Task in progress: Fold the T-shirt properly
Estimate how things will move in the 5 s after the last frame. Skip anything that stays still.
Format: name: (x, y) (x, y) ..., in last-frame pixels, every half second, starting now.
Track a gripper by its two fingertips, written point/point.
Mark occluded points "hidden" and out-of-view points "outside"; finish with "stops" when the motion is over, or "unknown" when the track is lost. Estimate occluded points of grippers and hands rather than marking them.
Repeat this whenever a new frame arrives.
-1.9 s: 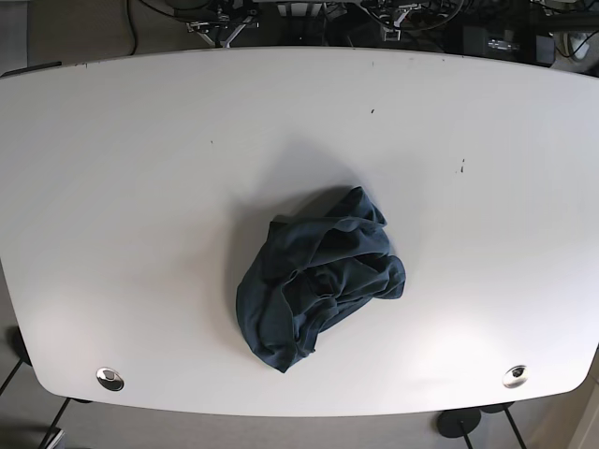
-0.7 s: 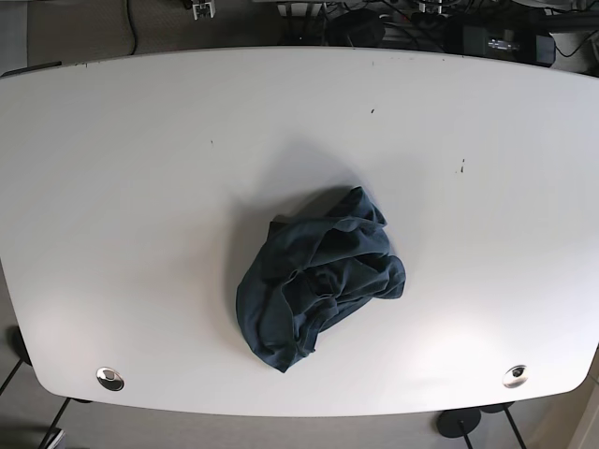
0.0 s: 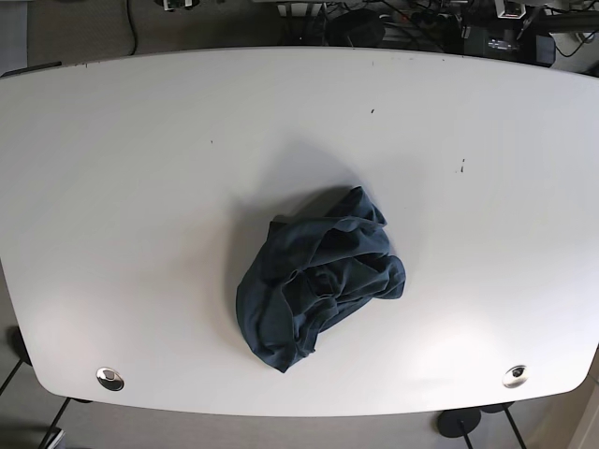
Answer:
dark blue T-shirt: (315, 277) (315, 277) (315, 277) (316, 278) (352, 241) (390, 204) (404, 193) (398, 200) (376, 261) (364, 379) (268, 332)
robot's left gripper: (521, 30)/(475, 29) (534, 124)/(485, 125) (452, 213)/(398, 199) (375, 214)/(353, 201) (433, 194)/(431, 193) (480, 135)/(478, 134) (488, 128)/(485, 128) (487, 130)/(484, 130) (540, 207)/(538, 207) (595, 413)/(593, 412) (523, 241)/(522, 241)
robot's right gripper: (214, 5)/(170, 11) (203, 115)/(157, 118) (215, 179)/(167, 183) (223, 176)/(175, 181) (237, 216)/(188, 224) (340, 257)/(300, 277) (334, 279)/(297, 286) (322, 282)/(320, 283) (252, 365)/(249, 365) outside (173, 271)/(171, 270)

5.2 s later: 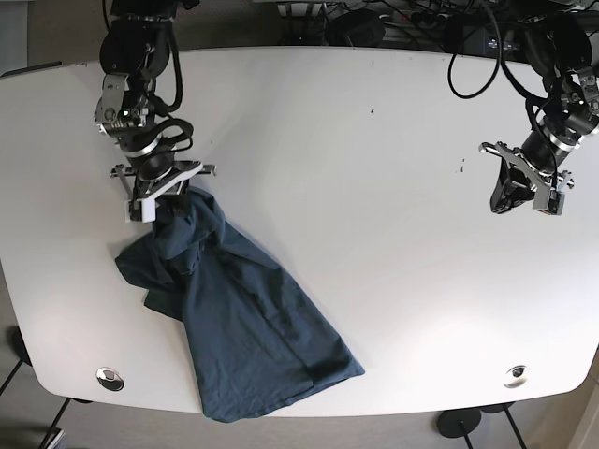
dark blue T-shirt: (236, 316) (232, 273) (248, 248) (303, 239) (358, 230) (365, 210) (358, 201) (360, 203) (365, 214) (349, 228) (339, 229)
robot's left gripper: (505, 214)/(504, 213) (471, 248)/(441, 238) (355, 284)/(322, 267) (312, 267)/(292, 252) (433, 224)/(432, 224) (466, 167)/(465, 167) (498, 182)/(469, 179) (517, 178)/(489, 178) (547, 170)/(520, 174) (546, 210)/(502, 218) (491, 196)/(451, 199)
robot's right gripper: (182, 212)/(179, 212) (189, 113)/(187, 113) (194, 112)/(191, 112) (194, 113)/(191, 114) (209, 177)/(207, 178) (205, 146)/(203, 146) (221, 180)/(184, 180) (244, 174)/(225, 175) (222, 254)/(219, 255) (197, 305)/(194, 305) (189, 308)/(186, 308)

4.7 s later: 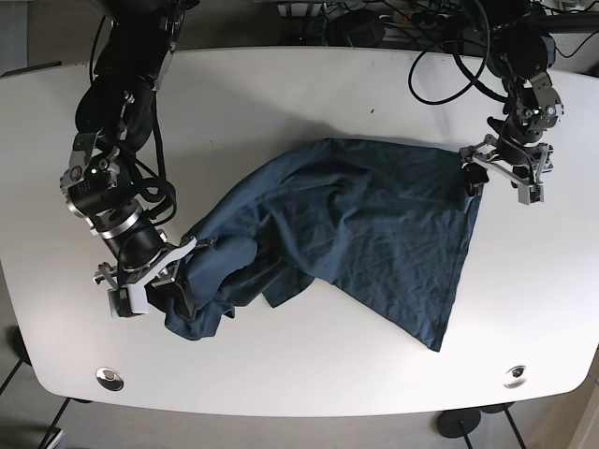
dark blue T-shirt: (342, 229) (336, 229) (335, 260) (344, 329) (356, 344) (337, 227) (337, 188) (342, 173) stops
robot's left gripper: (516, 195)/(476, 201) (476, 196)/(474, 196) (526, 268)/(524, 268) outside (573, 357)/(571, 358) (546, 190)/(544, 190) (560, 135)/(558, 135) (563, 132)/(557, 132) (587, 150)/(555, 150) (582, 181)/(551, 181) (585, 203)/(555, 203)
robot's right gripper: (187, 316)/(184, 317) (191, 299)/(188, 299) (163, 353)/(160, 353) outside (150, 383)/(147, 382) (165, 197)/(163, 196) (146, 137)/(143, 135) (142, 146)/(114, 133) (168, 205)/(140, 197) (171, 238)/(141, 233) (207, 282)/(179, 277)

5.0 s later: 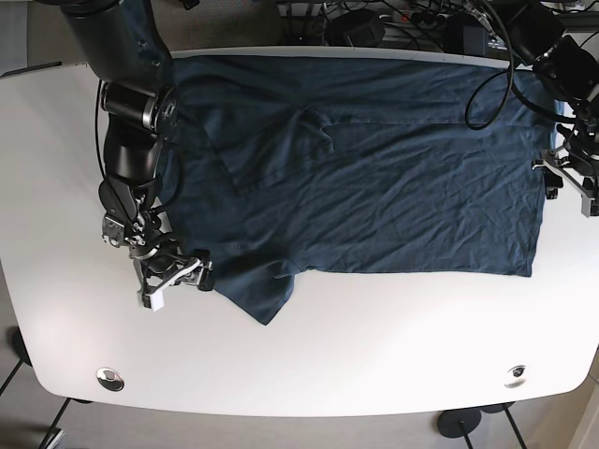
dark blue T-shirt: (342, 173) (346, 173) (348, 173) (346, 174) (348, 189) (342, 154) (342, 142) (339, 138) (339, 147) (319, 167) (314, 172)
robot's left gripper: (585, 203)/(555, 203) (569, 230)/(541, 234) (552, 248)/(522, 255) (500, 265)/(499, 265) (530, 266)/(529, 266) (534, 206)/(533, 205) (532, 161)/(529, 160) (553, 175)/(526, 169) (523, 137)/(520, 137) (502, 179)/(489, 176) (555, 185)/(524, 188)
robot's right gripper: (207, 282)/(179, 277) (231, 277)/(229, 276) (233, 277)/(231, 277) (233, 277)/(231, 277) (196, 299)/(194, 299) (175, 208)/(173, 208) (182, 148)/(180, 149) (200, 166)/(171, 169) (201, 145)/(195, 145) (143, 180)/(138, 180) (152, 185)/(147, 184)

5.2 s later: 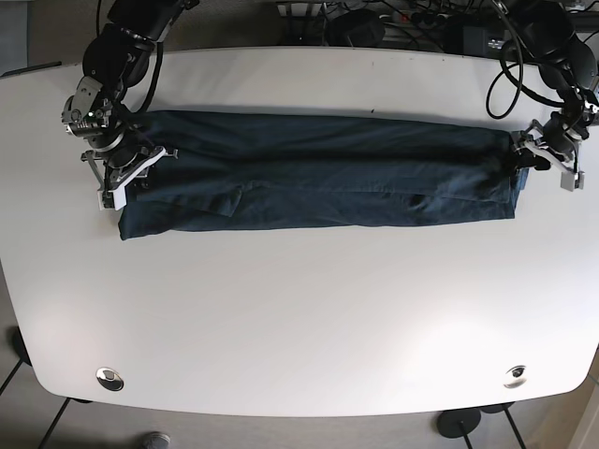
dark blue T-shirt: (314, 172) (314, 172) (285, 172) (271, 172) (269, 172) (268, 172) (268, 172) (266, 173) (295, 180) (320, 180) (323, 180)
robot's left gripper: (538, 173)/(511, 176) (515, 173)/(513, 173) (407, 176)/(405, 175) (343, 182)/(341, 180) (362, 203)/(337, 186) (394, 170)/(392, 169) (410, 185)/(408, 184) (401, 181)/(398, 180) (388, 177)/(386, 176) (387, 174)/(385, 173) (486, 193)/(475, 190)
robot's right gripper: (151, 187)/(145, 186) (159, 190)/(153, 190) (163, 190)/(158, 190) (163, 181)/(157, 181) (162, 185)/(157, 185) (145, 200)/(107, 188) (147, 186)/(127, 171) (162, 177)/(160, 176) (264, 212)/(261, 212) (336, 207)/(327, 208) (376, 183)/(333, 205)

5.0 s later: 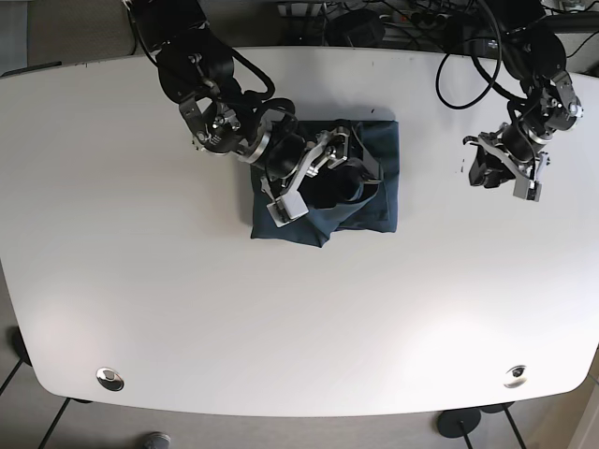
dark blue T-shirt: (323, 180) (323, 179) (324, 180) (325, 183) (325, 189) (329, 197) (351, 211) (363, 209) (431, 194) (506, 178) (570, 162)
robot's left gripper: (486, 193)/(475, 190) (504, 177)/(493, 174) (501, 178)/(490, 174) (429, 171)/(420, 165) (382, 138)/(378, 135) (395, 190)/(392, 187) (411, 273)/(395, 263) (424, 263)/(379, 253) (405, 218)/(365, 213) (583, 153)/(550, 155) outside/(595, 177)
robot's right gripper: (376, 183)/(333, 205) (333, 173)/(301, 186) (374, 193)/(343, 201) (350, 234)/(317, 245) (266, 246)/(263, 247) (255, 224)/(251, 224) (280, 187)/(276, 188) (326, 168)/(323, 170) (251, 196)/(247, 198) (253, 202)/(249, 204) (254, 203)/(250, 204)

